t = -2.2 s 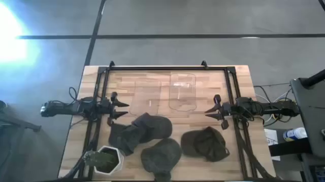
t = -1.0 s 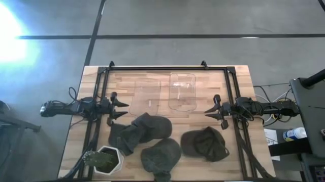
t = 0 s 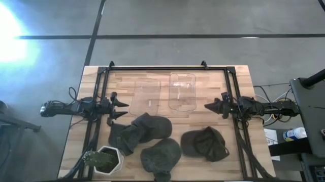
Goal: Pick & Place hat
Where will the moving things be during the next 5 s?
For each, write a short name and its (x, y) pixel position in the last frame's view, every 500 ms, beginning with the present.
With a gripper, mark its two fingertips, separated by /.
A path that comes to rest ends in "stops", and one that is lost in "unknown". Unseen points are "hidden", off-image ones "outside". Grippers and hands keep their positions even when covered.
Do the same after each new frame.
black baseball cap: (205, 144) (205, 144) (205, 144) (205, 144) (205, 144) (197, 139) (189, 95) (186, 84) (184, 90) stops
robot's right gripper: (205, 106)/(205, 105) (200, 112)/(200, 112) (197, 129)/(199, 126) (192, 136)/(192, 130) (190, 139)/(190, 136) (187, 126)/(187, 126) (205, 70)/(205, 70) (196, 77)/(196, 77) (184, 84)/(188, 84) (177, 95)/(181, 90) (180, 124)/(182, 119)

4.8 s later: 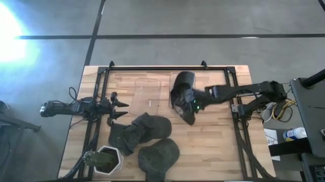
black baseball cap: (152, 127) (152, 127) (152, 127) (150, 121) (161, 99) (182, 69) (178, 87) (178, 102) (184, 111) (190, 120) (193, 125)
dark green folded cap: (125, 138) (125, 138) (125, 138) (124, 135) (123, 132) stops
clear plastic bin: (146, 98) (146, 98) (146, 98) (146, 97) (149, 93) (152, 89) stops
robot's right gripper: (180, 116)/(183, 111) (174, 130)/(176, 125) (167, 131)/(168, 126) (164, 129)/(164, 128) (174, 114)/(174, 114) (198, 85)/(198, 85) (194, 89)/(194, 89) (199, 111)/(199, 111) (212, 124)/(211, 123) (220, 125)/(221, 118) (205, 141)/(211, 141)

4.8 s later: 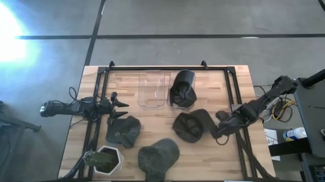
black baseball cap: (193, 125) (192, 125) (191, 125) (191, 127) (191, 110) (190, 80) (188, 83) (187, 87) (183, 90) (179, 91) (179, 91)
robot's right gripper: (214, 136)/(220, 134) (201, 140)/(207, 141) (198, 132)/(204, 134) (201, 131)/(203, 132) (200, 131)/(200, 131) (202, 87)/(202, 87) (189, 75)/(189, 75) (197, 89)/(198, 89) (190, 92)/(190, 92) (185, 90)/(186, 90) (182, 84)/(187, 82)

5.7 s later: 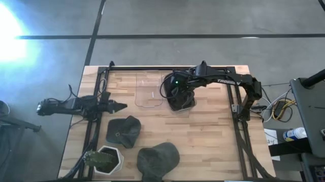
dark green folded cap: (123, 131) (123, 131) (123, 131) (124, 134) (138, 125) (142, 112) (145, 99) (148, 88) (149, 91) stops
robot's left gripper: (127, 105)/(128, 106) (123, 112)/(125, 117) (124, 116)/(125, 121) (125, 123)/(125, 125) (134, 116)/(134, 116) (136, 90)/(136, 90) (136, 82)/(136, 82) (144, 81)/(144, 81) (146, 85)/(147, 86) (139, 83)/(144, 86) (145, 105)/(147, 111)
robot's right gripper: (182, 89)/(186, 85) (182, 89)/(186, 84) (182, 89)/(186, 84) (182, 89)/(185, 84) (181, 89)/(184, 83) (184, 79)/(189, 75) (190, 75)/(196, 71) (192, 79)/(198, 75) (192, 81)/(197, 77) (191, 84)/(195, 80) (189, 106)/(193, 102)

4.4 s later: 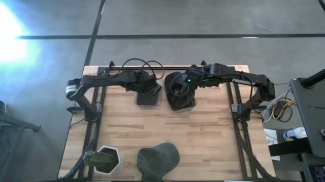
grey-green baseball cap: (157, 161) (157, 161) (157, 161) (157, 161) (157, 161) (150, 163) (149, 163) (150, 159) (149, 110) (152, 78) (144, 88)
robot's left gripper: (140, 84)/(144, 86) (144, 98)/(146, 103) (149, 127)/(148, 132) (144, 140)/(143, 145) (142, 150)/(141, 154) (148, 153)/(147, 158) (151, 151)/(151, 155) (157, 141)/(157, 145) (147, 106)/(148, 112) (142, 98)/(143, 103) (138, 99)/(140, 104)
robot's right gripper: (191, 83)/(196, 78) (189, 100)/(193, 95) (184, 137)/(187, 133) (180, 155)/(183, 153) (175, 157)/(178, 154) (167, 156)/(169, 153) (162, 152)/(163, 150) (161, 147)/(161, 147) (166, 108)/(166, 108) (167, 88)/(167, 88) (149, 97)/(149, 97)

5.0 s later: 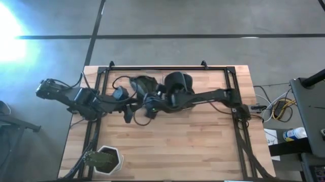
dark green folded cap: (148, 92) (148, 92) (148, 92) (148, 92) (150, 91) (153, 91) stops
grey-green baseball cap: (144, 88) (145, 89) (145, 89) (145, 89) (148, 89) (150, 89) stops
robot's left gripper: (138, 99)/(140, 104) (133, 96)/(135, 101) (129, 95)/(132, 100) (121, 94)/(125, 96) (126, 90)/(130, 90) (137, 89)/(140, 88) (144, 84)/(148, 84) (142, 78)/(146, 80) (140, 87)/(143, 89) (138, 90)/(141, 93) (135, 92)/(139, 95)
robot's right gripper: (149, 97)/(149, 97) (146, 106)/(147, 102) (152, 107)/(154, 101) (154, 103)/(157, 96) (170, 101)/(174, 95) (176, 102)/(180, 96) (175, 103)/(180, 97) (174, 103)/(179, 97) (167, 102)/(172, 99) (162, 105)/(167, 102) (165, 99)/(170, 96)

